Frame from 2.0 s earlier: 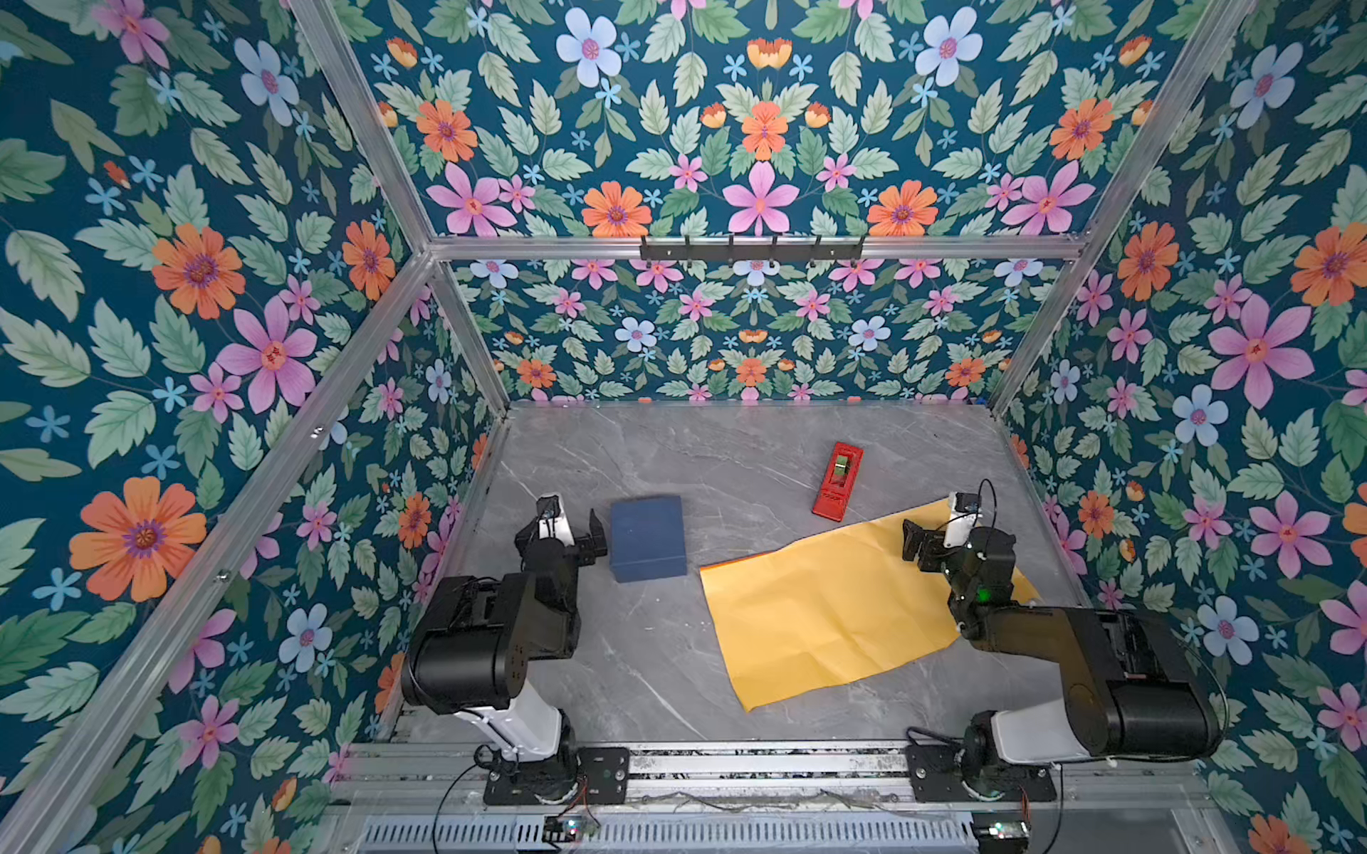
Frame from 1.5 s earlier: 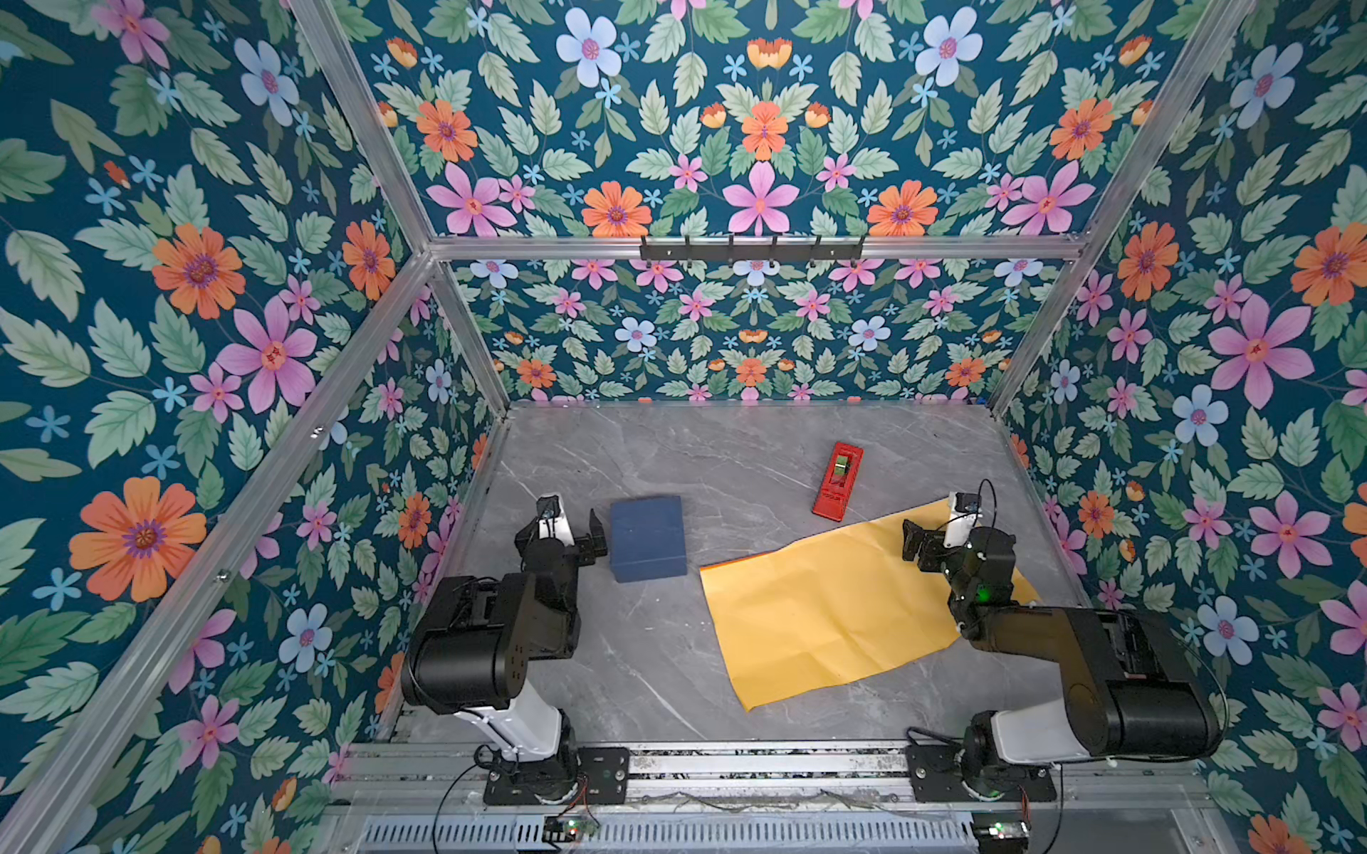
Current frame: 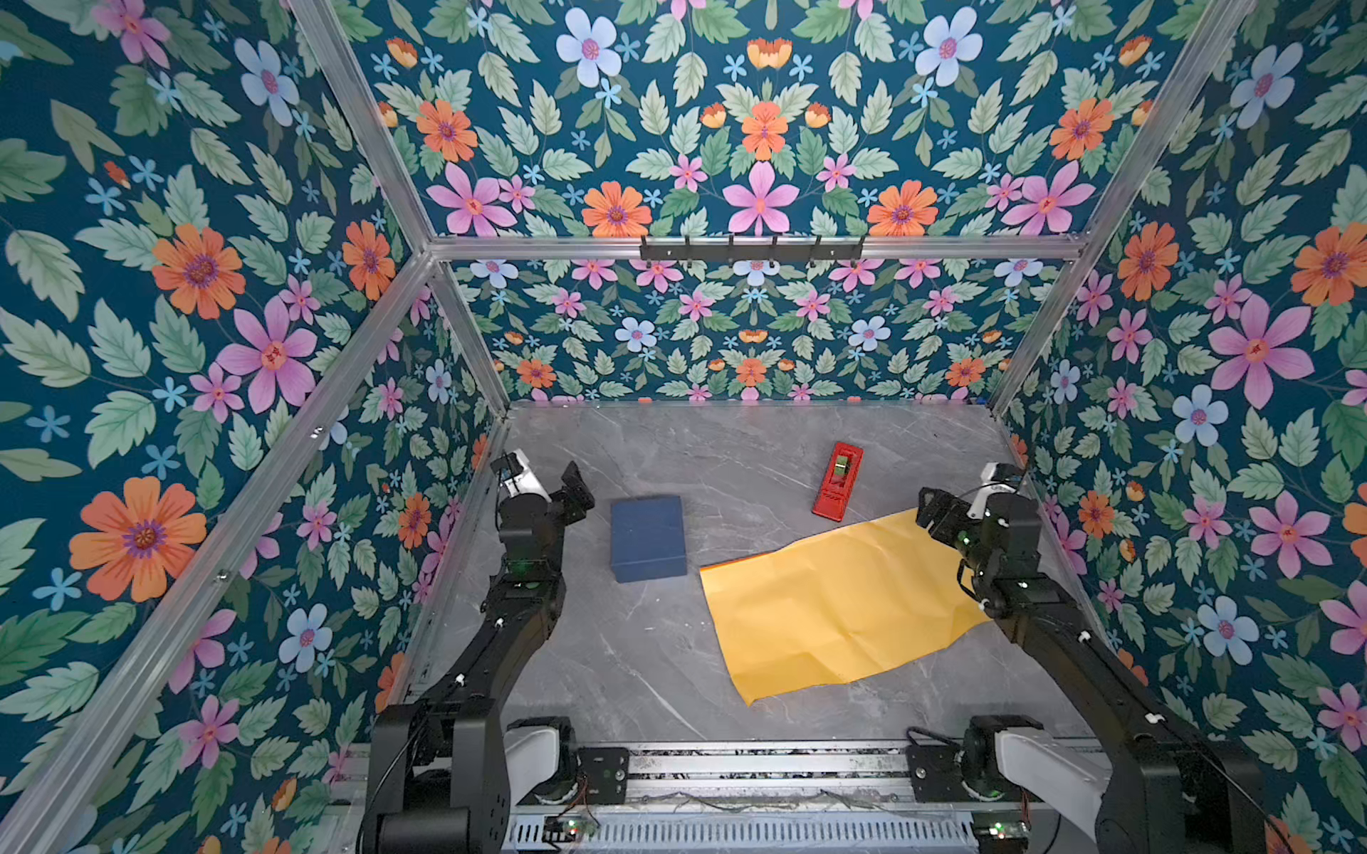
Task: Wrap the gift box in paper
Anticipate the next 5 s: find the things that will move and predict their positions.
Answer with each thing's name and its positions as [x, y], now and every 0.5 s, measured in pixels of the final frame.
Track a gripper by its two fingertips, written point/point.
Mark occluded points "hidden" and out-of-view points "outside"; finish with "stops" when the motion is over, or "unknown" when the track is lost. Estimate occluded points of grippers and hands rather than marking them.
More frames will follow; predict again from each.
yellow-orange wrapping paper: [852, 600] [852, 601] [852, 602] [856, 601] [870, 595] [884, 589] [897, 587] [878, 585] [840, 611] [812, 624] [793, 626]
robot's left gripper: [529, 481]/[572, 463] [692, 573]/[728, 566] [704, 614]/[733, 608] [714, 617]/[740, 612] [728, 602]/[747, 598] [740, 593]/[754, 590] [756, 577]/[762, 576] [734, 573]/[735, 573] [699, 613]/[700, 613] [658, 592]/[659, 592] [649, 580]/[650, 580]
robot's right gripper: [922, 491]/[961, 509] [854, 566]/[881, 580] [849, 593]/[870, 604] [850, 604]/[868, 615] [851, 606]/[866, 617] [851, 606]/[865, 617] [850, 604]/[864, 614] [850, 579]/[868, 590] [859, 575]/[880, 584] [860, 588]/[881, 597] [859, 588]/[880, 598]

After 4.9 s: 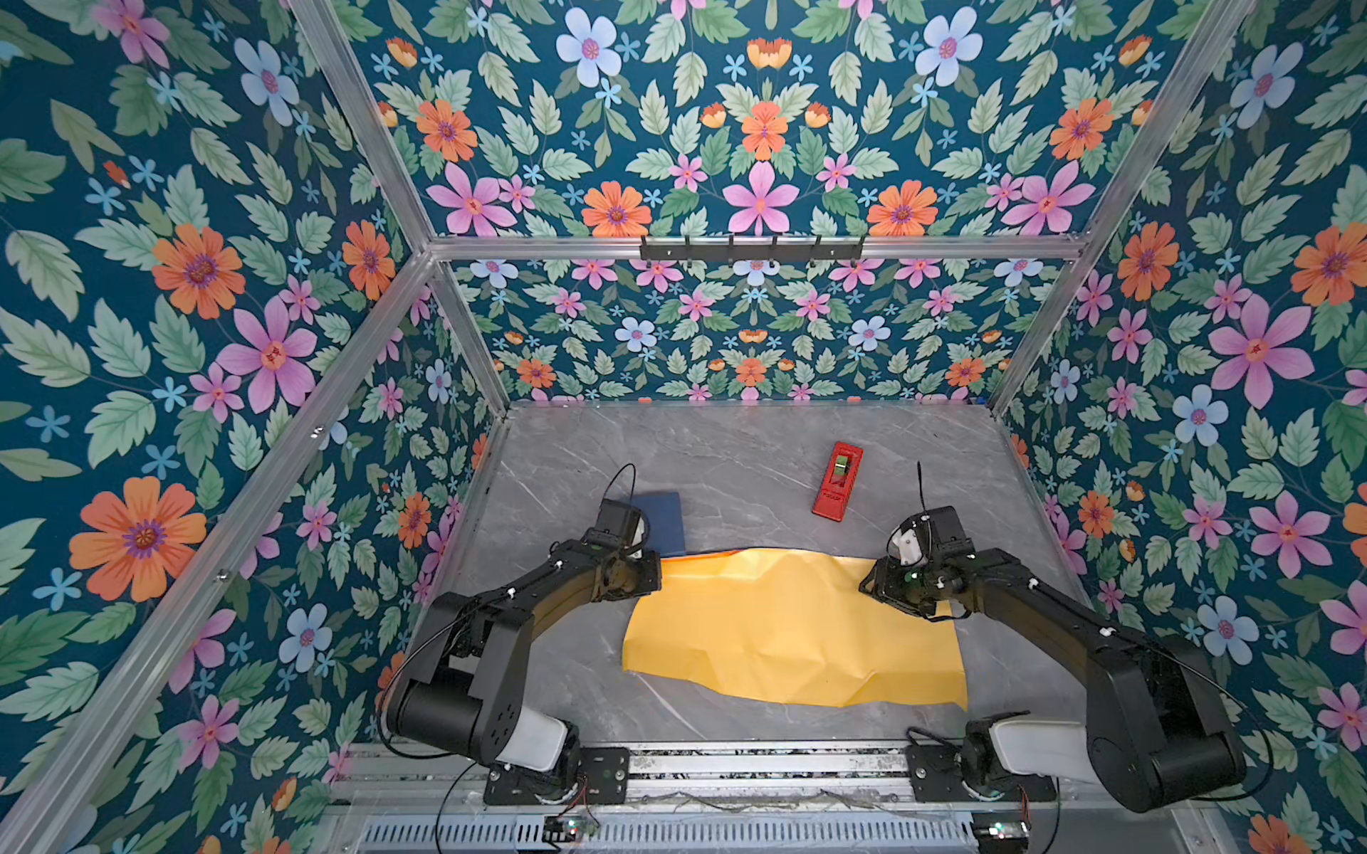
blue gift box: [647, 534] [647, 534] [647, 534] [658, 528] [721, 503] [735, 500] [741, 506] [767, 529] [784, 591] [786, 607] [786, 611]
robot's left gripper: [651, 580]/[653, 580] [631, 598]/[639, 596] [575, 566]/[614, 551] [616, 536]/[648, 518] [684, 497]/[713, 486] [688, 493]/[717, 480] [713, 513]/[740, 501] [738, 524]/[767, 515] [752, 586]/[784, 579] [752, 614]/[785, 606] [748, 615]/[784, 611]
robot's right gripper: [860, 588]/[881, 598] [853, 586]/[873, 596] [843, 564]/[862, 574] [838, 557]/[856, 567] [814, 528]/[832, 537] [756, 479]/[779, 490] [752, 496]/[770, 506] [776, 534]/[792, 543] [795, 595]/[814, 604] [800, 606]/[820, 615] [796, 605]/[820, 615]

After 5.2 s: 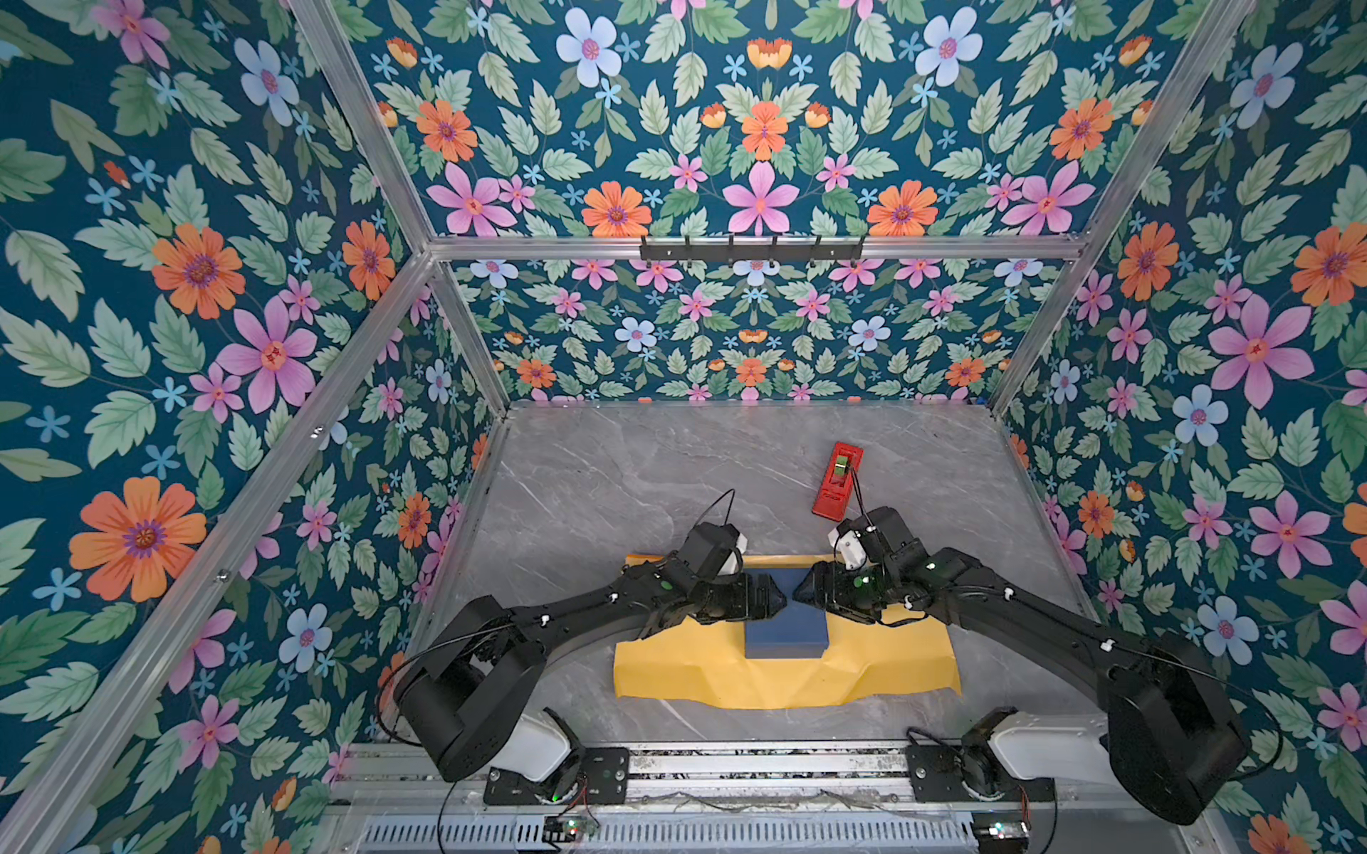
blue gift box: [786, 611] [786, 611] [779, 603] [760, 583] [749, 579] stops
yellow-orange wrapping paper: [786, 630] [786, 630] [779, 621] [760, 600] [751, 594] [750, 594] [750, 594] [750, 594] [748, 591] [739, 587] [707, 591]
robot's left gripper: [741, 607]/[786, 602] [689, 598]/[719, 587] [692, 586]/[715, 577] [668, 570]/[690, 559] [651, 562]/[685, 548] [663, 548]/[696, 534] [664, 556]/[697, 539] [660, 560]/[691, 541] [664, 553]/[696, 536] [663, 529]/[695, 513] [731, 520]/[762, 508]
robot's right gripper: [794, 596]/[824, 607] [843, 586]/[873, 602] [839, 593]/[863, 605] [807, 556]/[826, 566] [842, 566]/[875, 580] [876, 613]/[917, 638] [878, 601]/[902, 625] [885, 596]/[896, 607] [893, 600]/[894, 601] [866, 579]/[866, 579] [794, 574]/[795, 574]

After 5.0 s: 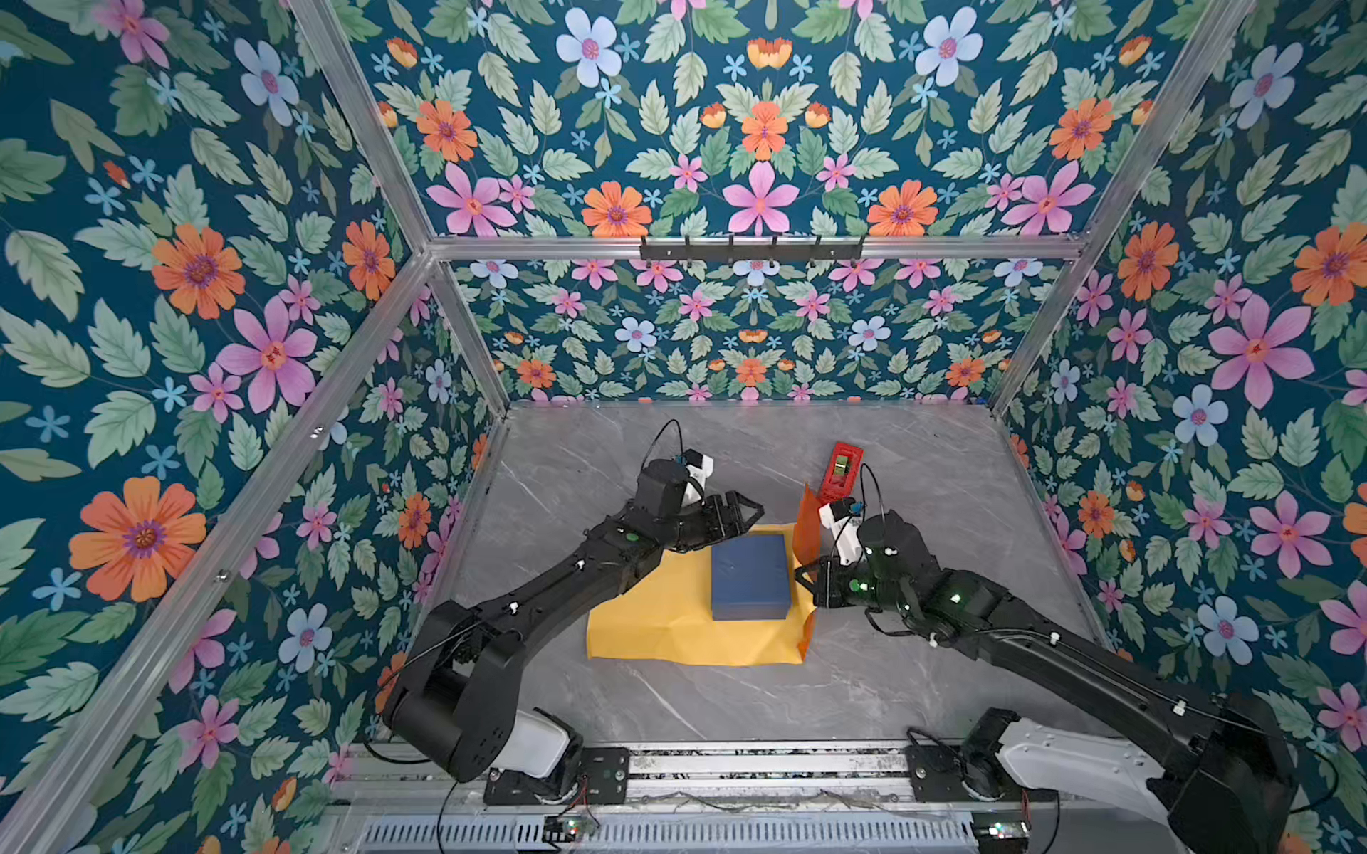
robot's left gripper: [731, 520]/[762, 508] [764, 526]/[783, 518] [773, 535]/[774, 534] [748, 545]/[749, 545] [739, 549]/[739, 549] [731, 552]/[732, 552] [726, 555]/[727, 555] [714, 558]/[723, 555] [705, 563]/[731, 556] [711, 573]/[723, 570] [711, 574]/[720, 571]
robot's right gripper: [794, 574]/[795, 574] [767, 577]/[768, 577] [758, 580]/[759, 580] [776, 570]/[804, 570] [789, 556]/[822, 565] [770, 555]/[804, 565] [767, 563]/[800, 573] [763, 565]/[796, 574] stops

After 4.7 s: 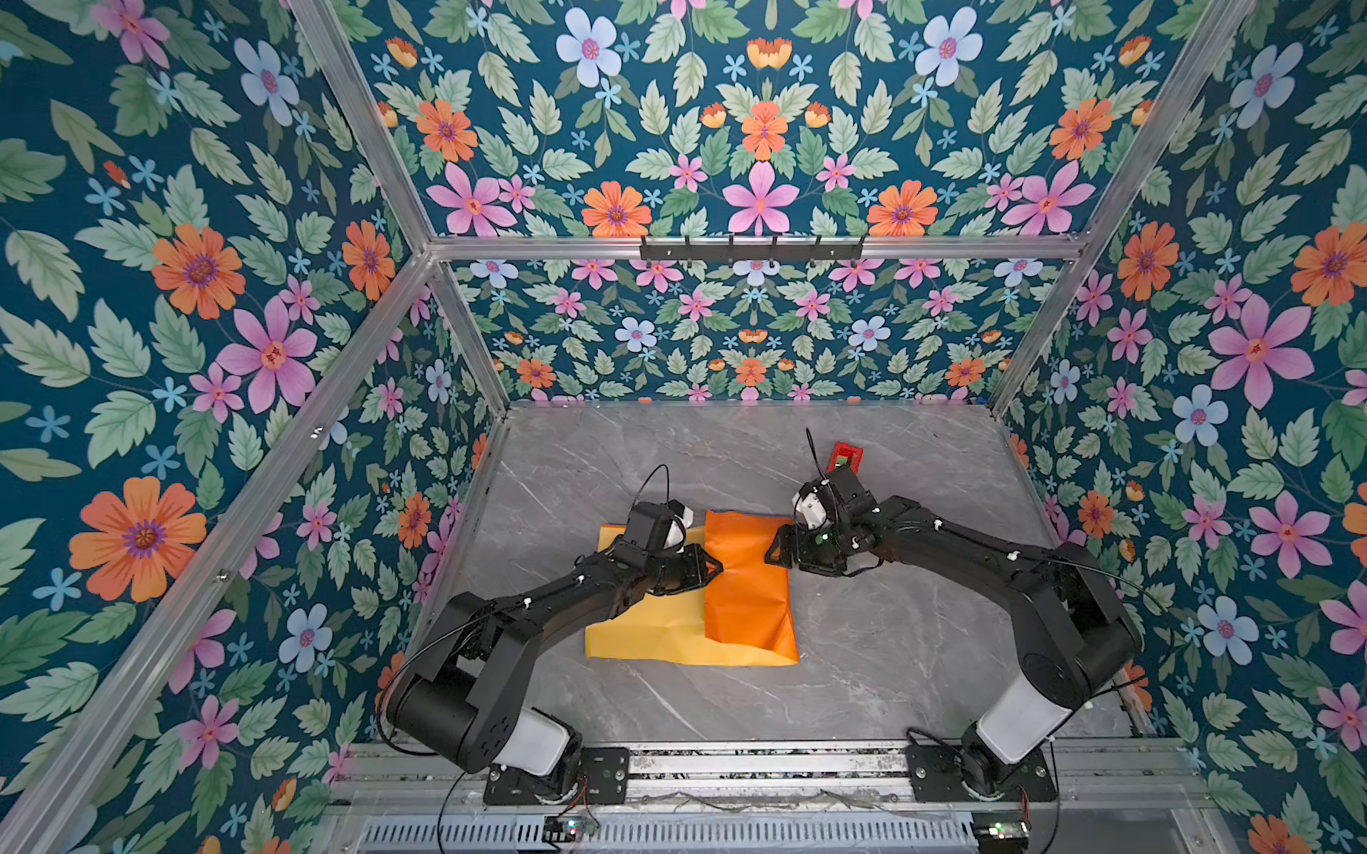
yellow-orange wrapping paper: [694, 591] [704, 598] [722, 603] stops
robot's left gripper: [711, 574]/[720, 571] [716, 577]/[725, 574] [743, 585]/[752, 582] [742, 585]/[751, 582] [743, 584]/[752, 581] [743, 584]/[752, 581] [742, 583]/[750, 581] [740, 583]/[749, 581] [740, 583]/[749, 581] [727, 584]/[750, 577] [740, 585]/[756, 580]
robot's right gripper: [766, 559]/[799, 566] [768, 564]/[788, 569] [806, 572]/[830, 579] [792, 551]/[822, 561] [787, 519]/[817, 532] [805, 604]/[839, 617] [783, 625]/[815, 640] [795, 610]/[824, 627] [802, 578]/[827, 590] stops

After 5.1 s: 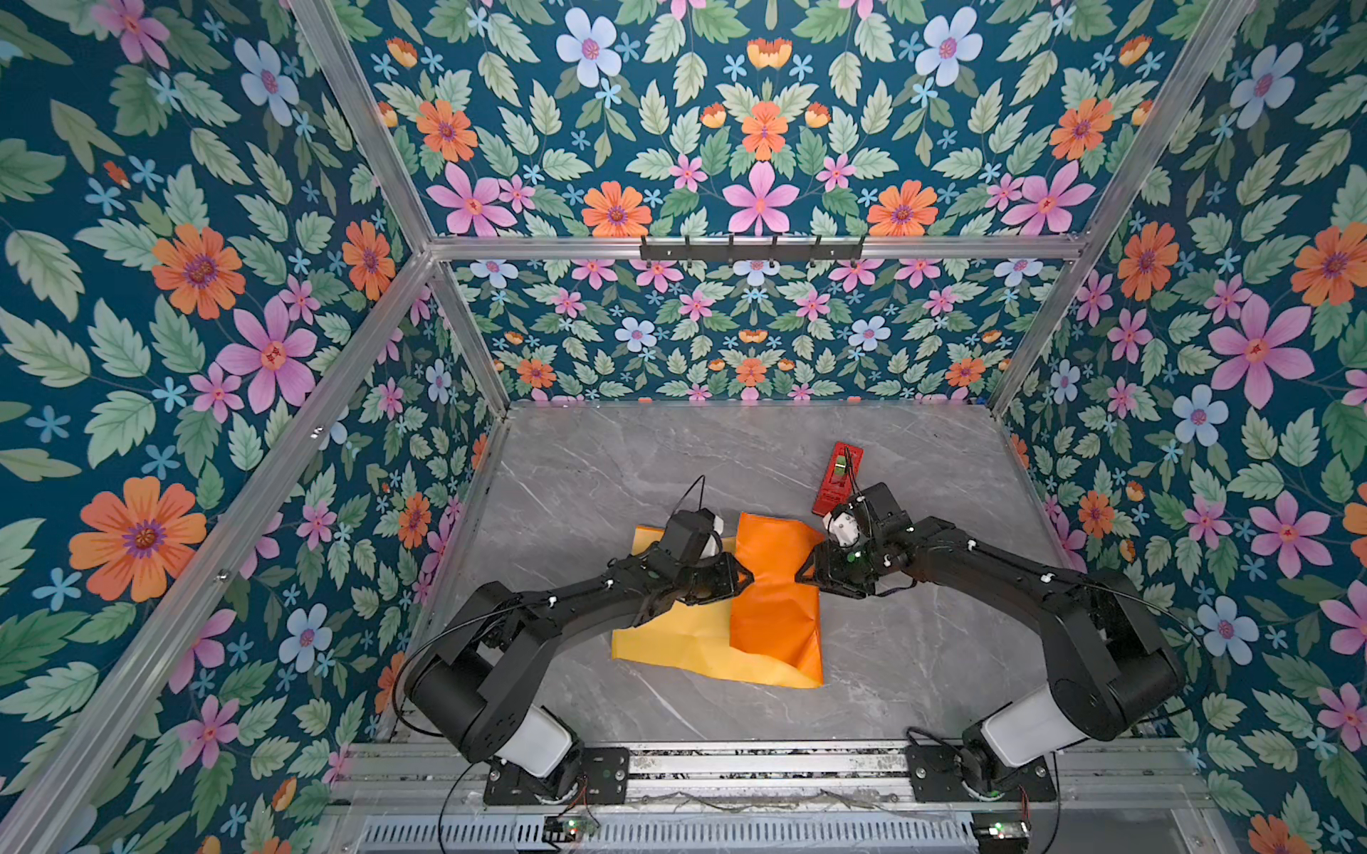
robot's left gripper: [741, 583]/[753, 580] [740, 583]/[749, 581] [741, 586]/[749, 582] [737, 585]/[758, 576] [741, 590]/[761, 584] [746, 583]/[756, 581] [744, 582]/[759, 578] [704, 565]/[734, 555] [611, 602]/[647, 579] [624, 621]/[657, 598] [636, 607]/[662, 587]

